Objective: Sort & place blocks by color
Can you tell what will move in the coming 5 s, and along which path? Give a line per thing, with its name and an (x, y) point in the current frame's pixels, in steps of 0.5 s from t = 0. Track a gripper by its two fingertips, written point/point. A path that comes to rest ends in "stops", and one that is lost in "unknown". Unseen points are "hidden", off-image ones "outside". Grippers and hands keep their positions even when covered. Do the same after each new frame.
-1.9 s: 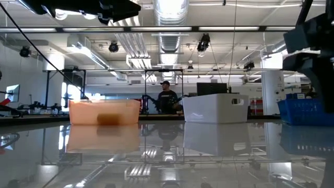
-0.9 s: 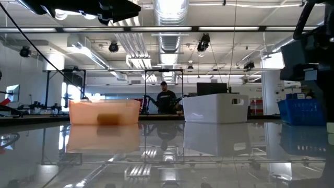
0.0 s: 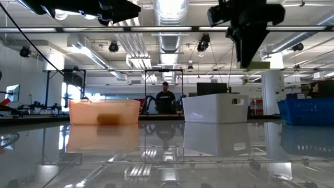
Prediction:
green block: (255, 65) (268, 63) (301, 81) (308, 90) (308, 92) (305, 95) hidden hidden hidden hidden hidden
robot's left gripper: (137, 13)/(139, 9) (137, 13)/(139, 9) (137, 15)/(139, 11) (137, 15)/(139, 11) (137, 15)/(139, 11) (137, 16)/(139, 12) (137, 16)/(139, 12) (136, 21)/(138, 17) (140, 19)/(141, 12) (146, 19)/(146, 11) (145, 19)/(145, 10)
robot's right gripper: (245, 67)/(242, 67) (259, 66)/(260, 65) (292, 82)/(292, 82) (297, 96)/(298, 94) (298, 97)/(298, 95) (295, 98)/(296, 95) (294, 98)/(294, 95) (251, 80)/(253, 79) (228, 58)/(228, 59) (270, 54)/(270, 54) outside

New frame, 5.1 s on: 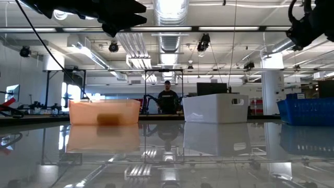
yellow block: hidden hidden hidden hidden hidden hidden (213, 61) (200, 30) (192, 24) (189, 24) (188, 22)
robot's left gripper: (145, 19)/(145, 10) (146, 20)/(145, 11) (146, 20)/(145, 11) (146, 20)/(145, 11) (146, 20)/(145, 11) (146, 19)/(146, 10) (149, 17)/(149, 8) (161, 27)/(163, 16) (178, 37)/(180, 25) (181, 34)/(182, 21) (193, 33)/(194, 20)
robot's right gripper: outside outside outside outside outside (314, 95)/(318, 95) (215, 56)/(217, 60) (194, 10)/(193, 18) (187, 12)/(186, 19) (186, 11)/(185, 18) (183, 4)/(183, 11)

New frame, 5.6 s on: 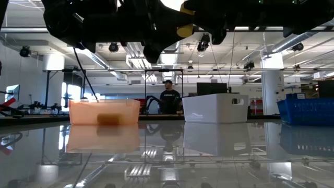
yellow block: (186, 20) (159, 41) (133, 63) (109, 84) (100, 100) (100, 106) (100, 107) (99, 110) (96, 116) (95, 119) (95, 119)
robot's left gripper: (192, 30)/(193, 22) (191, 34)/(192, 26) (153, 75)/(155, 73) (103, 88)/(101, 90) (95, 104)/(92, 105) (95, 109)/(93, 110) (96, 108)/(93, 110) (98, 105)/(95, 107) (103, 87)/(103, 88) (134, 43)/(135, 38) (132, 42)/(132, 37)
robot's right gripper: (183, 8)/(182, 17) (183, 5)/(183, 19) (186, 5)/(187, 20) (187, 11)/(188, 25) (187, 13)/(188, 26) (187, 18)/(189, 31) (187, 19)/(189, 31) (187, 18)/(189, 31) (188, 12)/(188, 28) (261, 72)/(267, 80) outside

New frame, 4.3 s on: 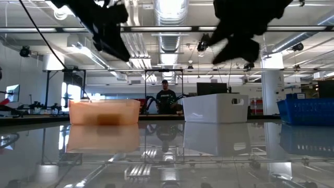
robot's left gripper: (127, 60)/(128, 58) (132, 40)/(132, 34) (132, 43)/(132, 37) (132, 44)/(132, 38) (133, 43)/(133, 37) (133, 42)/(133, 36) (133, 43)/(133, 37) (133, 43)/(133, 37) (126, 38)/(125, 28) (29, 73)/(6, 61) outside
robot's right gripper: (206, 44)/(210, 60) outside outside outside outside (293, 90)/(293, 90) (296, 90)/(293, 89) (295, 103)/(291, 100) (280, 96)/(279, 93) (245, 76)/(246, 76) (242, 70)/(243, 71)

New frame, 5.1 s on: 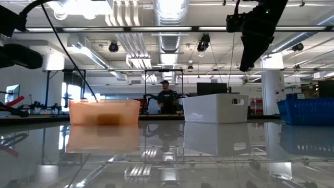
red block: hidden hidden hidden (37, 94) (130, 24) (142, 7) (144, 10) (147, 18) (174, 55) (198, 85) hidden
robot's left gripper: outside outside outside (54, 96)/(39, 100) (138, 26)/(136, 25) (146, 14)/(145, 12) (147, 18)/(147, 16) (147, 19)/(147, 15) (140, 32)/(144, 32) (140, 32)/(144, 32) (133, 29)/(135, 30)
robot's right gripper: (242, 70)/(243, 71) (241, 70)/(242, 71) (241, 70)/(242, 71) (215, 54)/(214, 57) (193, 8)/(190, 14) outside/(158, 9) outside/(145, 1) (137, 1)/(138, 4) (172, 52)/(175, 52) (198, 89)/(201, 90) (197, 97)/(204, 97)

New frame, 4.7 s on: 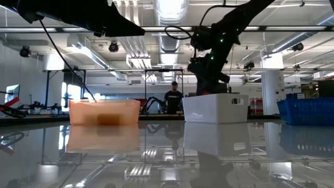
robot's left gripper: (140, 33)/(144, 33) (121, 26)/(120, 26) (91, 37)/(91, 37) (76, 33)/(75, 33) (75, 41)/(75, 41) (77, 46)/(77, 46) (78, 51)/(77, 51) (78, 53)/(78, 53) (78, 57)/(78, 57) (79, 60)/(79, 60) (79, 63)/(79, 63)
robot's right gripper: (198, 95)/(202, 96) (196, 93)/(203, 94) (196, 65)/(198, 68) (231, 40)/(229, 43) (249, 42)/(248, 42) (258, 31)/(257, 31) (260, 34)/(259, 35) stops

